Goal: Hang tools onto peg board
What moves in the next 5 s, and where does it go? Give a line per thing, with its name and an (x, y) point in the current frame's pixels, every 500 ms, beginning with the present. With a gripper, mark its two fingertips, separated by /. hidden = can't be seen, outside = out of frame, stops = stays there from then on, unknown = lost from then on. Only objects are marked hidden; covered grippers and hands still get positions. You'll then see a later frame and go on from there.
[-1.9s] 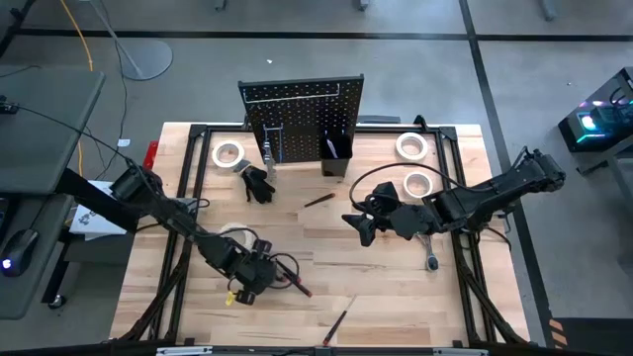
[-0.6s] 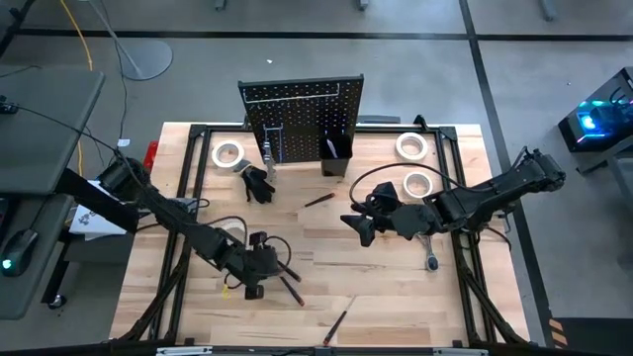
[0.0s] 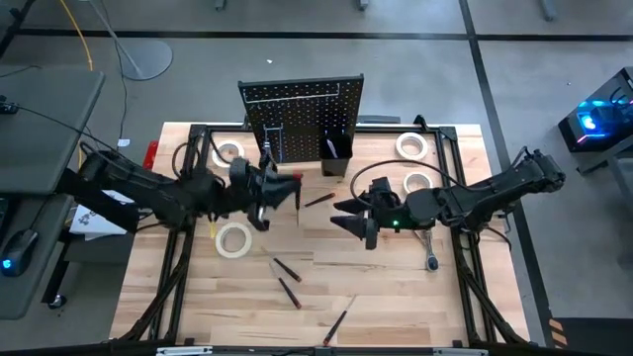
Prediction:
black screwdriver with red cap: (298, 197) (316, 201) (321, 199) (334, 182) (350, 160) (343, 144) (332, 139) (328, 146) stops
robot's left gripper: (302, 180)/(302, 182) (322, 183)/(322, 185) (328, 181)/(328, 183) (331, 182)/(330, 191) (294, 185)/(296, 195) (282, 223)/(285, 231) (286, 240)/(288, 251) (279, 274)/(272, 289) (288, 308)/(276, 319) (291, 299)/(282, 308) (287, 291)/(286, 293)
robot's right gripper: (332, 218)/(334, 206) (318, 215)/(319, 202) (317, 204)/(317, 199) (320, 200)/(320, 199) (346, 174)/(346, 174) (339, 128)/(339, 128) (328, 137)/(340, 131) (340, 172)/(352, 161) (350, 216)/(359, 206) (351, 220)/(360, 210) (351, 223)/(360, 214)

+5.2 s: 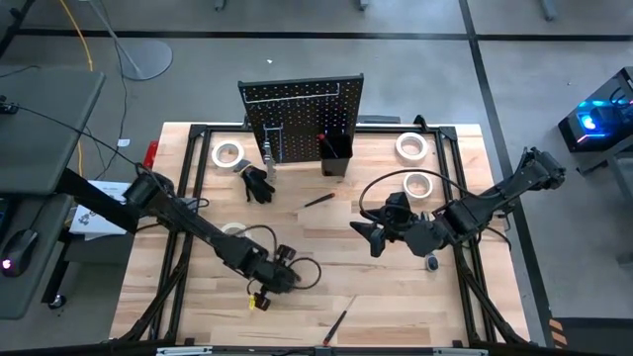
black screwdriver with red cap: hidden (320, 201) (328, 153) (336, 122) (341, 136) hidden (345, 153) stops
robot's left gripper: (288, 285)/(287, 288) (329, 219)/(329, 221) (336, 136)/(338, 138) (343, 110)/(345, 111) (341, 110)/(350, 116) (356, 158)/(364, 172) (305, 247)/(304, 261) (293, 263)/(285, 274) (295, 264)/(289, 275) (291, 269)/(291, 271) (315, 241)/(314, 244)
robot's right gripper: (351, 224)/(359, 214) (352, 210)/(358, 200) (374, 188)/(379, 175) (376, 189)/(382, 175) (376, 189)/(382, 175) (376, 192)/(382, 177) (373, 206)/(377, 189) stops

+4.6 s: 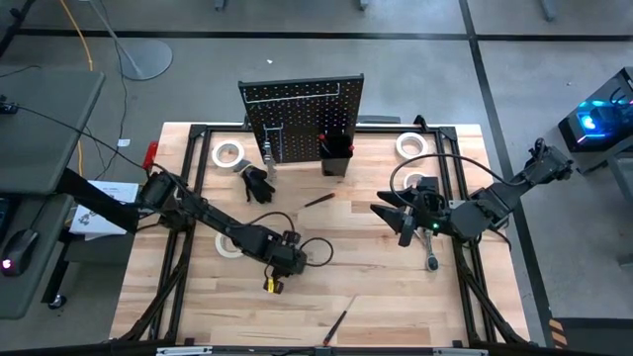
black screwdriver with red cap: hidden hidden (335, 137) (337, 123) hidden (344, 147) stops
black screwdriver with red cap: (315, 202) (315, 202) (315, 202) (315, 202) (315, 202) (315, 202) hidden hidden (329, 237) (341, 171) (345, 126)
robot's left gripper: (291, 267)/(290, 269) (329, 219)/(329, 221) (336, 119)/(337, 121) (342, 108)/(349, 116) (345, 161)/(350, 176) (329, 200)/(333, 213) (322, 192)/(328, 204) (319, 228)/(319, 230) (321, 255)/(321, 257) (356, 167)/(357, 169) (348, 106)/(350, 107)
robot's right gripper: (372, 205)/(377, 194) (373, 204)/(378, 192) (376, 196)/(380, 183) stops

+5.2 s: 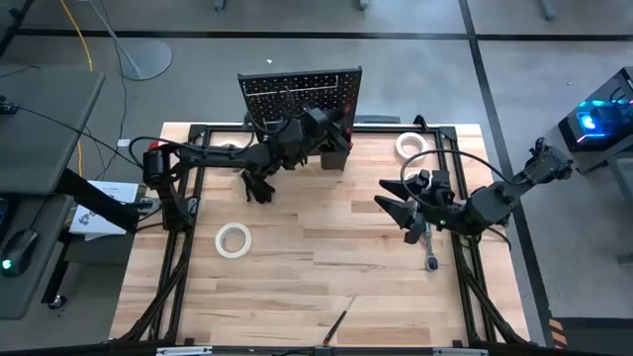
black screwdriver with red cap: (342, 126) (341, 137) stops
white tape roll: (233, 240) (233, 240) (233, 240) (233, 240) (231, 243) (244, 249) (264, 236) (287, 191) (276, 180) (266, 168) (259, 165)
robot's left gripper: (346, 107)/(351, 111) (353, 123)/(361, 134) (321, 233)/(321, 247) (234, 259)/(238, 270) (231, 253)/(234, 263) (242, 267)/(242, 270) (268, 261)/(269, 264) (293, 206)/(294, 210) (294, 196)/(295, 200) (268, 184)/(270, 187) (278, 178)/(280, 181)

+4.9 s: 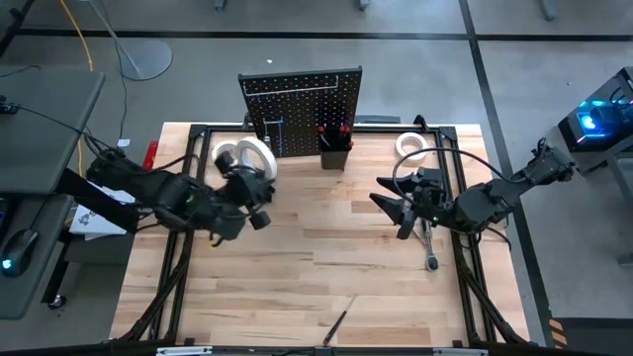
white tape roll: (257, 159) (265, 187) (273, 214) (262, 221) (268, 227) (267, 241) (268, 250) (273, 239) (262, 178) (247, 102) (259, 97)
robot's left gripper: (270, 172)/(272, 175) (312, 208)/(312, 212) (287, 230)/(288, 234) (272, 233)/(273, 237) (278, 245)/(279, 248) (269, 251)/(270, 254) (272, 269)/(273, 272) (275, 263)/(276, 266) (270, 191)/(271, 194) (258, 112)/(260, 116) (272, 114)/(273, 118)
robot's right gripper: (371, 194)/(377, 180) (368, 199)/(373, 186) (367, 201)/(373, 189) (348, 211)/(356, 198) (331, 218)/(337, 205) (330, 216)/(336, 204) (329, 215)/(335, 203) stops

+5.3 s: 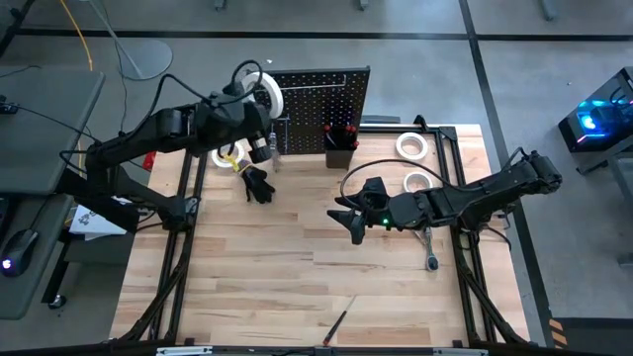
white tape roll: (262, 96) (273, 95) stops
robot's left gripper: (273, 112)/(274, 116) (282, 112)/(283, 116) (285, 105)/(288, 115) (283, 105)/(287, 117) (279, 114)/(283, 127) (261, 99)/(268, 110) (281, 99)/(281, 100) (281, 87)/(281, 87) (274, 77)/(274, 77) (266, 72)/(266, 72) (261, 74)/(261, 74)

